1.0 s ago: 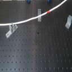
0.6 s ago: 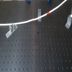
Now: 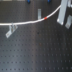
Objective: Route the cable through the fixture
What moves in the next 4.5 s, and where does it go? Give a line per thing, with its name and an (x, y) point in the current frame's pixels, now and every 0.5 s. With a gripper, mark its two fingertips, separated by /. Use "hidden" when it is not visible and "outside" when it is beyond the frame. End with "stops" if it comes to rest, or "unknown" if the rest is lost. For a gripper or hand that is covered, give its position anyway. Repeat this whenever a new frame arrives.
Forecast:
white cable with red band: (37, 21) (37, 21) (38, 21) (38, 22) (37, 22) (37, 23) (37, 23) (37, 24) stops
robot gripper: (68, 6)/(69, 7) (67, 9)/(68, 10) (66, 12)/(67, 13) (65, 13)/(66, 14) (65, 15)/(66, 15) (65, 15)/(66, 16) (65, 15)/(66, 16) (65, 18)/(66, 19) (63, 19)/(64, 20) (60, 20)/(61, 20)

